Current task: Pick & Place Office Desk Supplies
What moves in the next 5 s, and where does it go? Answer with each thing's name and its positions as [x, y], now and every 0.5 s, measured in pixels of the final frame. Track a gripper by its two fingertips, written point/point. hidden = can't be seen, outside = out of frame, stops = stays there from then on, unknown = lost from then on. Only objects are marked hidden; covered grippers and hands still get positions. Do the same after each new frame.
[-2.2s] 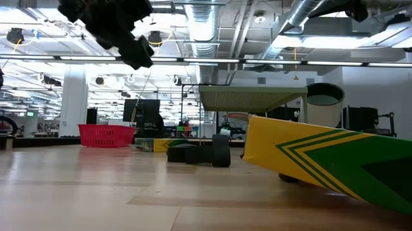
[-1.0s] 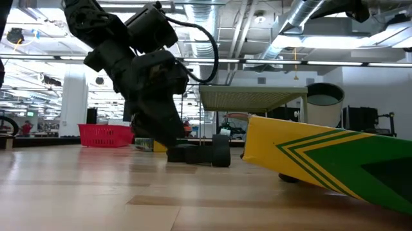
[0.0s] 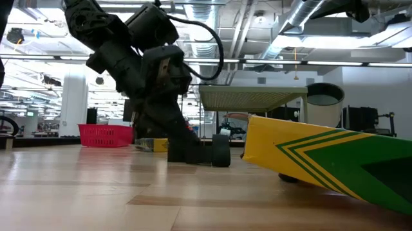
black strap loop: [190, 148] [150, 117] [104, 93] [107, 108] hidden hidden hidden hidden hidden hidden hidden
black strap loop: [179, 155] [179, 155] [179, 155] [179, 155] [179, 155] [179, 155] [179, 155] [179, 155] [179, 155] [180, 154] [142, 121]
robot's left gripper: [188, 138]/[188, 137] [131, 95]/[131, 95] [108, 94]/[108, 94] [117, 117]/[117, 117] [110, 115]/[118, 113] [135, 72]/[137, 59] [118, 66]/[103, 48] [168, 126]/[163, 121] [177, 150]/[175, 147] [176, 159]/[178, 158] [129, 117]/[130, 117]
robot's right gripper: [302, 2]/[309, 18] [303, 2]/[309, 18] [301, 5]/[309, 21] [301, 5]/[309, 21] [301, 5]/[309, 21] [301, 5]/[309, 21] [301, 5]/[309, 21] [303, 1]/[310, 18] [307, 5]/[314, 21] stops

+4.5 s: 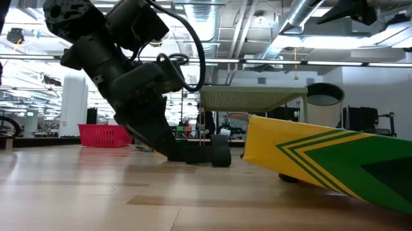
black strap loop: [180, 154] [142, 121] [108, 98] [101, 110] [104, 119] hidden hidden hidden hidden hidden hidden
black strap loop: [199, 155] [199, 155] [199, 155] [199, 155] [199, 155] [199, 155] [199, 155] [199, 155] [199, 155] [199, 155] [196, 138]
robot's left gripper: [176, 159]/[178, 158] [129, 117]/[130, 117] [97, 93]/[97, 93] [97, 116]/[98, 116] [102, 116]/[116, 111] [120, 112]/[134, 104] [132, 62]/[123, 40] [160, 97]/[147, 85] [189, 133]/[176, 131] [195, 158]/[184, 159] [188, 147]/[187, 146]
robot's right gripper: [309, 7]/[316, 23] [308, 7]/[315, 23] [307, 9]/[314, 24] [307, 9]/[314, 24] [307, 10]/[315, 25] [307, 11]/[315, 25] [307, 11]/[315, 25] [308, 11]/[315, 26] [308, 12]/[316, 26] [310, 13]/[318, 28] [312, 15]/[320, 29]

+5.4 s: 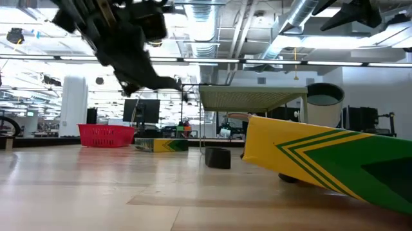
black strap loop: [170, 85] [158, 62] [123, 96] [113, 120] hidden hidden hidden hidden hidden hidden hidden
black strap loop: [218, 158] [218, 158] [218, 158] [218, 158] [218, 158] [218, 158] [218, 158] [218, 158] [218, 158] [221, 156] [205, 141]
robot's left gripper: [157, 86]/[157, 86] [153, 56]/[153, 56] [125, 93]/[125, 93] [112, 116]/[115, 116] [107, 115]/[122, 112] [154, 70]/[153, 51] [143, 80]/[126, 58] [196, 119]/[181, 110] [218, 151]/[207, 153] [214, 160]/[211, 160] [194, 140]/[194, 139]
robot's right gripper: [312, 16]/[320, 30] [311, 15]/[318, 29] [309, 13]/[317, 28] [306, 16]/[314, 30] [305, 18]/[314, 31] [304, 19]/[313, 31] [304, 19]/[313, 31] [305, 18]/[314, 31] [309, 14]/[317, 28] stops

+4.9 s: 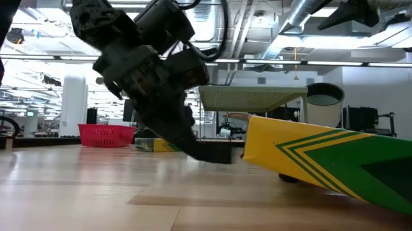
black strap loop: [216, 153] [162, 92] [120, 94] [120, 116] hidden hidden hidden hidden hidden hidden hidden
robot's left gripper: [198, 155]/[198, 155] [147, 91]/[147, 91] [106, 90]/[106, 90] [109, 115]/[109, 115] [106, 109]/[115, 106] [149, 45]/[148, 31] outside outside [265, 35]/outside [278, 116]/[311, 97] [283, 131]/[310, 113]
robot's right gripper: [310, 14]/[317, 29] [309, 14]/[317, 29] [307, 15]/[316, 29] [307, 15]/[315, 29] [307, 16]/[316, 29] [306, 17]/[315, 30] [307, 15]/[316, 29] [313, 9]/[320, 26] outside/[336, 16] outside/[347, 10] outside/[347, 9]

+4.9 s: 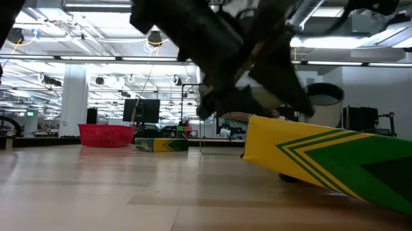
black strap loop: hidden hidden hidden hidden [279, 37] [279, 39] [280, 43] [290, 22] [277, 38] [248, 45] [197, 51]
purple spiral coil keychain: hidden hidden hidden hidden [285, 68] [282, 67] [278, 66] [306, 31] [283, 84] [238, 166] [236, 166]
robot's left gripper: [280, 131]/[309, 113] [289, 146]/[317, 127] [316, 145]/[323, 141] [280, 54]/[281, 54] [283, 22]/[284, 22] [282, 30]/[282, 29] [280, 38]/[280, 37] [284, 26]/[284, 25] [274, 38]/[275, 36] [260, 57]/[272, 40] [219, 50]/[220, 50]
robot's right gripper: outside/[348, 9] outside/[347, 9] outside/[348, 10] outside/[345, 9] outside/[343, 7] outside/[344, 6] outside/[353, 18] outside/[356, 13] outside/[354, 7] outside/[352, 2] outside/[353, 1]

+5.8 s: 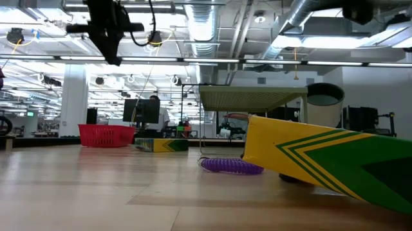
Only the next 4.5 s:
black strap loop: [115, 61] [110, 99] [109, 110] [110, 104] [111, 100] hidden hidden hidden hidden hidden
robot's left gripper: [112, 65]/[112, 65] [103, 109]/[103, 109] [106, 116]/[111, 114] [107, 104]/[119, 101] [107, 110]/[121, 106] [111, 112]/[127, 107] [141, 42]/[140, 15] outside outside outside
robot's right gripper: outside/[311, 10] outside/[292, 14] [280, 3]/[287, 22] [281, 2]/[287, 21] [281, 2]/[287, 21] outside/[287, 19] outside/[287, 17] outside/[290, 12] outside [310, 12]/[320, 47]

